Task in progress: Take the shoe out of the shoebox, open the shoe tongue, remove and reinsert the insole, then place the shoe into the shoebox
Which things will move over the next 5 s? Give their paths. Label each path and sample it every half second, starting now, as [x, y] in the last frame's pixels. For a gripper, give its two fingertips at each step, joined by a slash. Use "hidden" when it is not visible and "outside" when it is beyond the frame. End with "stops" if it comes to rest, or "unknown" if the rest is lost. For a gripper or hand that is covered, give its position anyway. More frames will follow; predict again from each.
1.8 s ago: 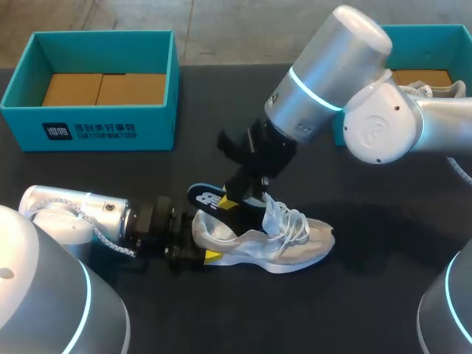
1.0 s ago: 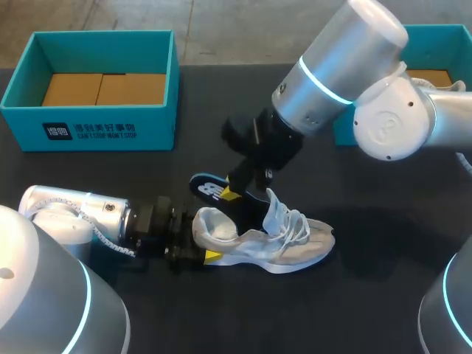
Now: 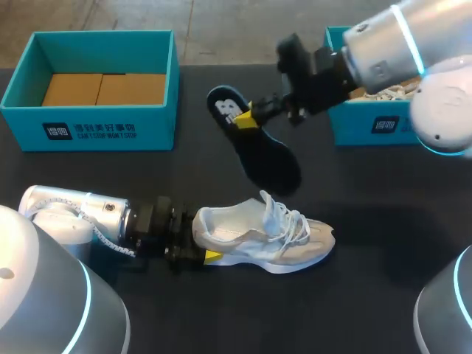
black insole with white logo: [256, 142] [277, 136] [282, 132] [310, 112] [347, 107] [367, 111] [379, 102] [386, 114] [389, 130] [385, 133] [372, 137]
robot's right gripper: [235, 124]/[235, 123] [264, 108]/[264, 107] [272, 108]/[272, 107] [300, 79]/[300, 79] [341, 70]/[341, 70] [365, 75]/[365, 74] [381, 61]/[381, 61] [386, 70]/[386, 69] [392, 87]/[392, 87] [386, 88]/[386, 88] [375, 93]/[375, 93]

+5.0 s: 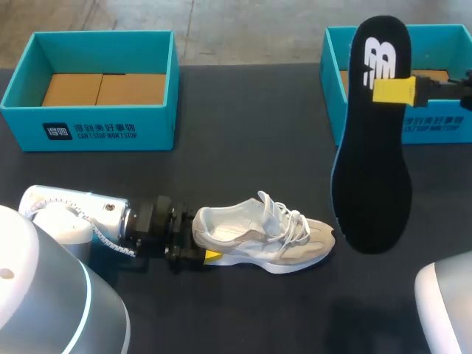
black insole with white logo: [372, 137] [346, 133] [342, 128] [343, 124] stops
robot's left gripper: [224, 224]/[222, 253] [224, 224]/[222, 253] [224, 224]/[222, 253] [225, 222]/[222, 252] [223, 222]/[221, 253] [220, 218]/[218, 251] [216, 216]/[211, 250] [205, 211]/[196, 245] [196, 217]/[184, 248] [192, 205]/[181, 238] [200, 203]/[191, 237]
robot's right gripper: [375, 93]/[375, 93] [347, 87]/[347, 87] [342, 82]/[342, 82] [341, 77]/[341, 77] stops

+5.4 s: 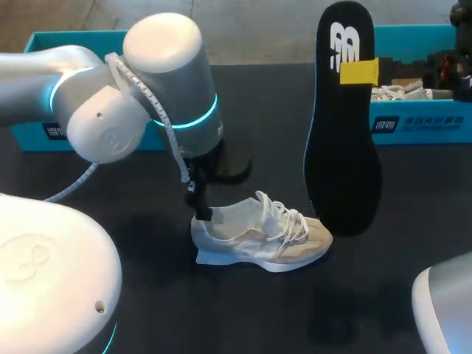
white and beige sneaker: [260, 235] [260, 235] [260, 235] [260, 234] [260, 227] [257, 214] [245, 204] [233, 204] [240, 212] [242, 219] [243, 226]
robot's left gripper: [217, 183]/[207, 218] [239, 182]/[232, 216] [250, 194]/[246, 221] [248, 206]/[247, 217] [251, 207]/[251, 209] [250, 191]/[249, 192] [249, 179]/[247, 180] [246, 184]/[244, 184] [254, 193]/[252, 192] [252, 202]/[250, 202] [253, 209]/[251, 208]

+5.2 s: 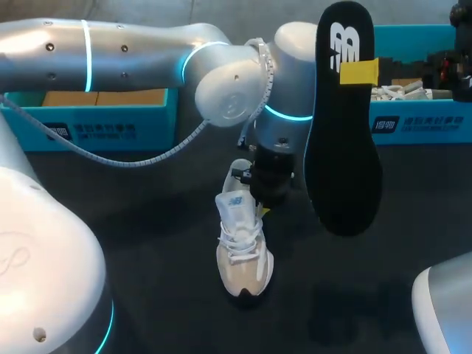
black insole with white logo: [343, 122] [343, 122] [343, 122] [343, 122] [343, 122] [343, 122] [343, 122] [343, 122] [353, 115] [369, 101] [369, 90]
robot's left gripper: [257, 212]/[255, 212] [278, 211]/[259, 209] [305, 176]/[265, 184] [295, 150]/[258, 169] [282, 126]/[254, 155] [273, 119]/[259, 154] [266, 112]/[263, 147] [256, 110]/[255, 143] [252, 110]/[252, 142] stops
robot's right gripper: [341, 75]/[341, 75] [341, 75]/[341, 75] [341, 75]/[341, 75] [341, 75]/[341, 75] [341, 75]/[341, 75] [341, 75]/[341, 75] [341, 75]/[341, 75] [341, 75]/[341, 75] [341, 75]/[341, 75] [374, 51]/[374, 51] [366, 46]/[365, 47]

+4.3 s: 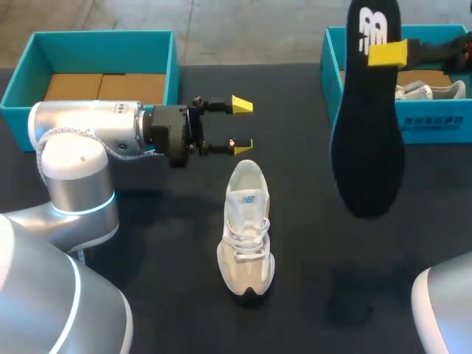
black insole with white logo: [368, 105] [370, 93] [362, 88] [351, 86] [339, 83] [328, 83] [315, 91] [303, 102] [297, 107] [292, 113] [291, 114]
robot's left gripper: [252, 109]/[252, 142] [252, 109]/[252, 142] [252, 109]/[251, 142] [252, 109]/[252, 141] [252, 109]/[251, 141] [252, 109]/[252, 142] [252, 109]/[252, 142] [252, 109]/[251, 142] [252, 109]/[251, 142] [254, 99]/[254, 128] [267, 95]/[269, 121]
robot's right gripper: [367, 58]/[367, 59] [371, 44]/[371, 44] [354, 47]/[354, 47] [348, 42]/[347, 43] [331, 42]/[331, 42] [320, 47]/[320, 48] [316, 48]/[316, 49] [293, 64]/[293, 65] [286, 75]/[286, 76] stops

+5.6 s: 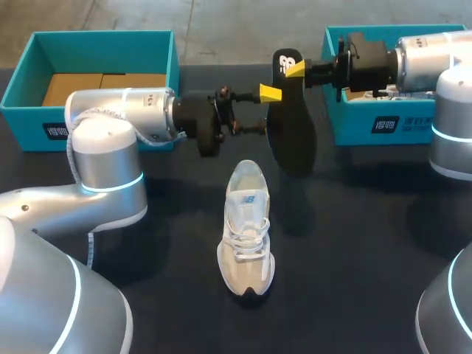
black insole with white logo: [291, 114] [291, 114] [292, 112] [293, 111] [294, 110] [295, 110] [283, 114] [253, 123] [238, 129] [223, 135] [209, 140]
robot's left gripper: [280, 96]/[282, 122] [285, 99]/[285, 117] [285, 105]/[284, 114] [286, 108]/[285, 113] [288, 111]/[288, 112] [289, 111]/[289, 112] [279, 113]/[278, 114] [247, 119]/[247, 121] [221, 134]/[221, 136] [205, 146]/[206, 148] [204, 136]/[204, 139]
robot's right gripper: [286, 75]/[286, 76] [286, 75]/[286, 76] [286, 75]/[286, 76] [286, 75]/[286, 76] [286, 75]/[286, 75] [286, 71]/[286, 78] [287, 69]/[288, 100] [291, 97]/[291, 128] [288, 109]/[289, 139] stops

